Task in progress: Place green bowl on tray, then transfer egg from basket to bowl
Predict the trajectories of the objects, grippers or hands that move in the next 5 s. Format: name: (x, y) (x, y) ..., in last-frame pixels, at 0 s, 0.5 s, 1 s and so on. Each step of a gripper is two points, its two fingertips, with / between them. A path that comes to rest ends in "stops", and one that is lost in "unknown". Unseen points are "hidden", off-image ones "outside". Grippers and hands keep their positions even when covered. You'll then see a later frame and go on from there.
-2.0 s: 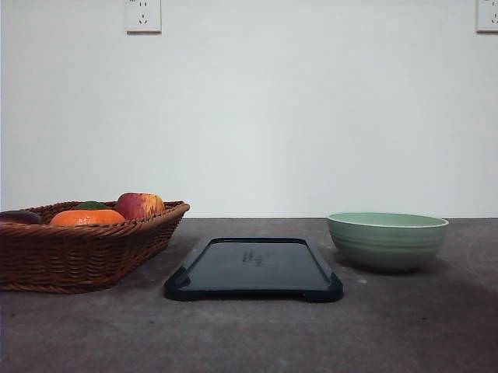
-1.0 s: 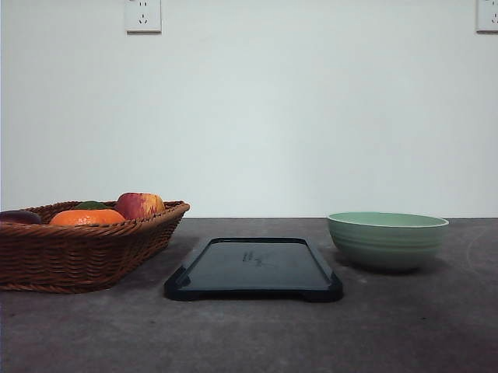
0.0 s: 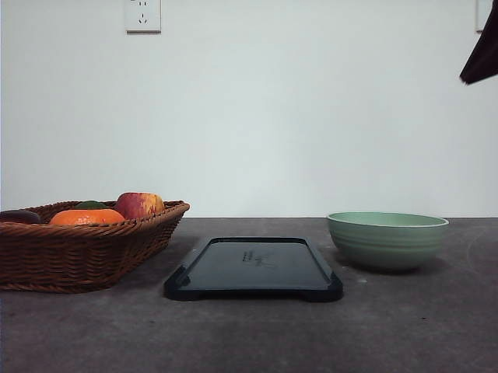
green bowl: (387, 239) (387, 239) (387, 239) (387, 239) (387, 239) (374, 215) (325, 157) (287, 178) (252, 218) (250, 227) (248, 234)
robot's left gripper: outside outside/(8, 75) outside/(8, 75) outside/(8, 75) outside/(14, 69) stops
robot's right gripper: (458, 88)/(458, 88) (457, 113)/(482, 125) (451, 134)/(478, 143) (420, 181)/(444, 188) (434, 236)/(449, 239) (442, 219)/(442, 219) (364, 146)/(364, 146) (285, 178)/(285, 178) (289, 213)/(289, 213) (283, 227)/(299, 229) (271, 145)/(286, 149)

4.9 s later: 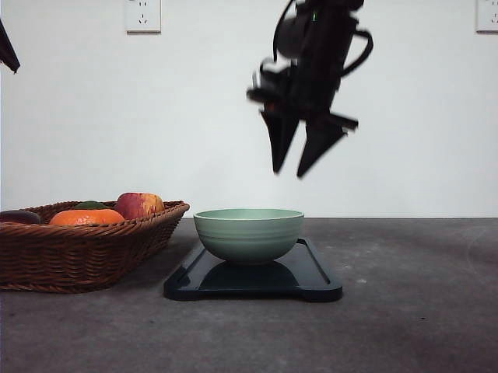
brown egg: hidden hidden hidden hidden hidden hidden hidden hidden hidden (80, 188) (157, 110)
robot's left gripper: outside/(12, 71) outside/(12, 71) outside/(11, 73) (11, 115)/(41, 99) (50, 141)/(82, 134) (74, 193)/(103, 190) (74, 226)/(103, 224) (73, 243)/(102, 242) (80, 242)/(96, 242) (82, 199)/(97, 198) (158, 115)/(171, 108)
robot's right gripper: (275, 173)/(290, 176) (276, 136)/(291, 140) (345, 172)/(362, 175) (422, 165)/(442, 169) (432, 164)/(452, 168) stops

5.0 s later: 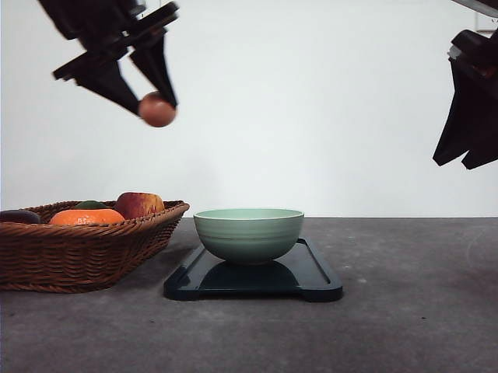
brown egg: (157, 110) (211, 115) (242, 167) (250, 214) hidden hidden hidden hidden hidden hidden hidden
robot's left gripper: (158, 115)/(171, 108) (222, 95)/(235, 88) (252, 167)/(266, 161) (252, 220)/(267, 217) (256, 240)/(272, 237) (253, 241)/(278, 237) (240, 157)/(264, 149) (155, 165)/(181, 157) (21, 172)/(52, 161) (13, 141)/(13, 141) (13, 140)/(13, 140)
robot's right gripper: (434, 163)/(455, 167) (433, 163)/(453, 167) (431, 163)/(451, 167) (431, 163)/(450, 167) (431, 163)/(451, 168) (431, 163)/(451, 168) (431, 163)/(451, 168) (431, 164)/(451, 168) (431, 163)/(451, 168) (441, 166)/(443, 167) (440, 165)/(441, 165)

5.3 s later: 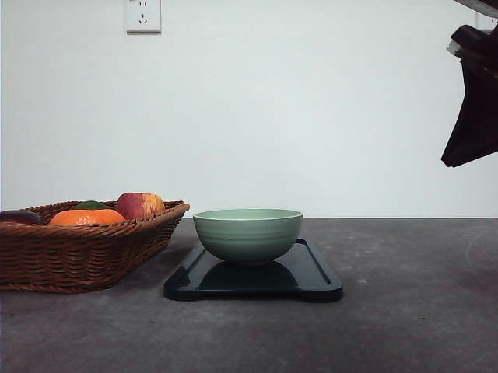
robot's right gripper: (440, 165)/(441, 165) (440, 165)/(441, 165) (440, 164)/(441, 165) (454, 123)/(455, 124) outside outside stops

